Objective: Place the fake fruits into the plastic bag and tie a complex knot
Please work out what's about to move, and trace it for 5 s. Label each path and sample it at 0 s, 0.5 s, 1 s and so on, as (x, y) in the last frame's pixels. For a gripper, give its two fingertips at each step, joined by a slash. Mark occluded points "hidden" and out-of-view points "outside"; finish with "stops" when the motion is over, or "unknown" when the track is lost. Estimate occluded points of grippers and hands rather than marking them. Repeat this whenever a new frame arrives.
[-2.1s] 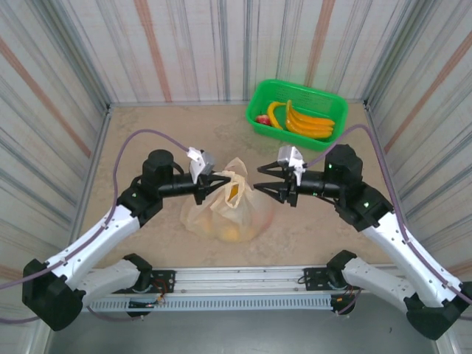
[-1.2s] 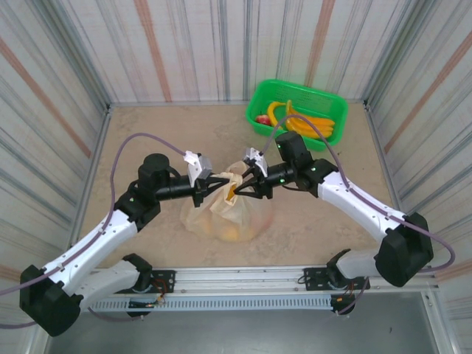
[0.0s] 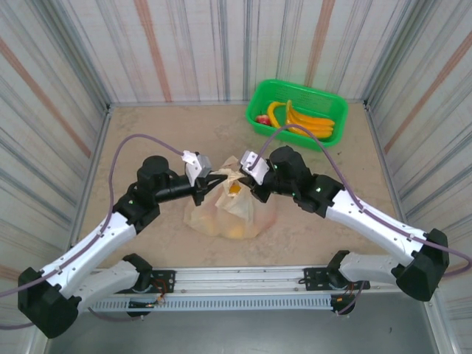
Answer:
translucent plastic bag of fruit: (230, 206) (226, 209) (226, 211) (233, 205) (240, 201) (244, 201) (246, 201) (243, 199) stops
robot's left gripper: (226, 176)/(226, 177) (221, 175)/(222, 178) (218, 164)/(223, 173) (202, 164)/(214, 185) (216, 156)/(229, 178) (231, 152)/(243, 176) (233, 167)/(233, 167) (210, 154)/(220, 168) (219, 143)/(234, 172) (239, 155)/(244, 165) (240, 166)/(240, 166)
robot's right gripper: (240, 180)/(243, 174) (245, 180)/(251, 169) (244, 191)/(251, 169) (241, 143)/(241, 143) (222, 148)/(222, 148) (212, 145)/(212, 145) (223, 147)/(223, 147) (235, 146)/(235, 146) (229, 142)/(229, 142) (222, 145)/(222, 145) (224, 157)/(230, 157)

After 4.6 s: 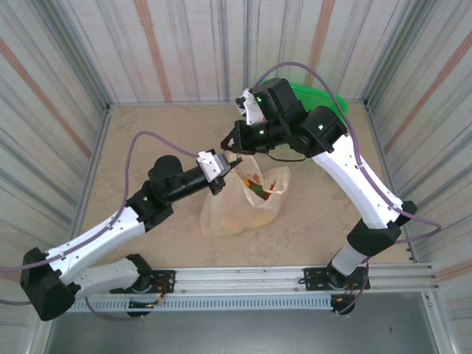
translucent plastic bag of fruit: (242, 197) (242, 197) (246, 191) (246, 189) (243, 191) (242, 191) (243, 188) (244, 185) (234, 181) (230, 184) (230, 185)
robot's left gripper: (241, 161)/(241, 161) (240, 166)/(240, 166) (235, 163)/(240, 174) (226, 161)/(235, 177) (231, 151)/(243, 171) (210, 152)/(225, 176) (228, 143)/(242, 169) (236, 151)/(236, 151) (218, 146)/(218, 146) (218, 151)/(218, 151) (220, 151)/(220, 151)
robot's right gripper: (223, 146)/(223, 146) (226, 158)/(230, 158) (229, 149)/(229, 149) (229, 147)/(229, 147) (225, 150)/(225, 150) (227, 152)/(227, 152) (224, 154)/(224, 154) (221, 152)/(225, 151) (257, 158)/(268, 136) (251, 154)/(255, 136) (252, 158)/(250, 136)

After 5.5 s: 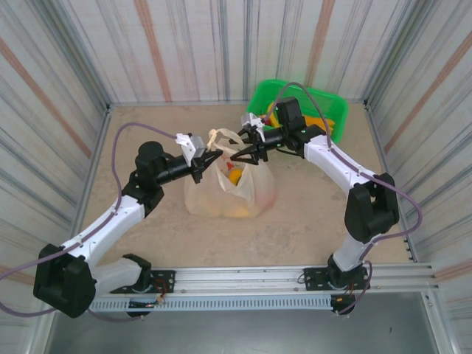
robot's left gripper: (222, 152)/(222, 152) (220, 149)/(220, 149) (233, 161)/(233, 161) (234, 159)/(239, 166) (232, 161)/(238, 168) (228, 157)/(234, 164) (232, 156)/(238, 164) (231, 154)/(238, 162) (230, 157)/(237, 164) (235, 158)/(237, 160) (238, 157)/(239, 158)
robot's right gripper: (231, 159)/(230, 143) (239, 152)/(239, 152) (238, 151)/(238, 151) (232, 156)/(232, 156) (231, 157)/(231, 157) (233, 156)/(233, 156) (229, 160)/(229, 160) (231, 159)/(231, 159) (240, 156)/(240, 156) (246, 155)/(246, 155) (250, 156)/(250, 156)

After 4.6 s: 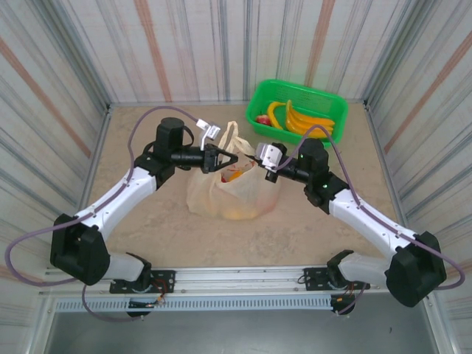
translucent plastic bag of fruit: (233, 184) (237, 185) (237, 188) (236, 189) (236, 189) (236, 190) (237, 191) (238, 191) (240, 189) stops
robot's left gripper: (236, 159)/(237, 160) (241, 159)/(242, 160) (240, 160)/(246, 166) (241, 160)/(247, 168) (246, 161)/(247, 161) (244, 164)/(244, 164) (246, 167)/(246, 167) (244, 160)/(244, 161) (246, 162)/(248, 167) (246, 159)/(246, 159) (243, 157)/(244, 159)
robot's right gripper: (246, 154)/(246, 154) (248, 156)/(248, 156) (242, 164)/(242, 164) (240, 164)/(240, 164) (238, 165)/(238, 165) (248, 157)/(256, 138) (241, 141)/(242, 139) (260, 145)/(260, 145) (257, 134)/(257, 134) (249, 189)/(249, 189) (248, 185)/(248, 185)

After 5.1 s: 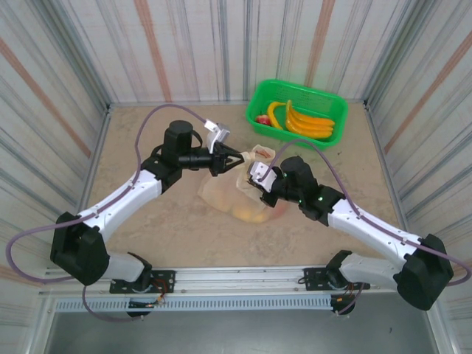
robot's left gripper: (243, 156)/(245, 159) (239, 156)/(245, 165) (236, 145)/(250, 161) (239, 146)/(252, 164) (248, 154)/(249, 156) (248, 162)/(248, 162) (244, 165)/(244, 165) (244, 167)/(244, 167) (245, 169)/(245, 169) (247, 167)/(247, 167) (245, 163)/(245, 163)
robot's right gripper: (249, 182)/(249, 182) (250, 177)/(250, 177) (249, 178)/(249, 178) (248, 178)/(248, 178) (247, 179)/(247, 179) (262, 168)/(267, 158) (257, 173)/(259, 163) (249, 177)/(249, 167) (245, 180)/(245, 179) (256, 167)/(256, 166) (254, 166)/(259, 154)

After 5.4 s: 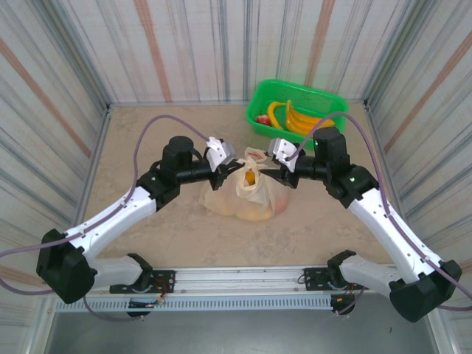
robot's right gripper: (261, 171)/(266, 156) (256, 176)/(260, 164) (256, 174)/(260, 161) (256, 172)/(259, 158) (244, 171)/(246, 161) (251, 167)/(251, 167) (254, 159)/(254, 159) (254, 171)/(255, 168) (255, 174)/(257, 160) (247, 172)/(249, 161) (246, 163)/(246, 163)

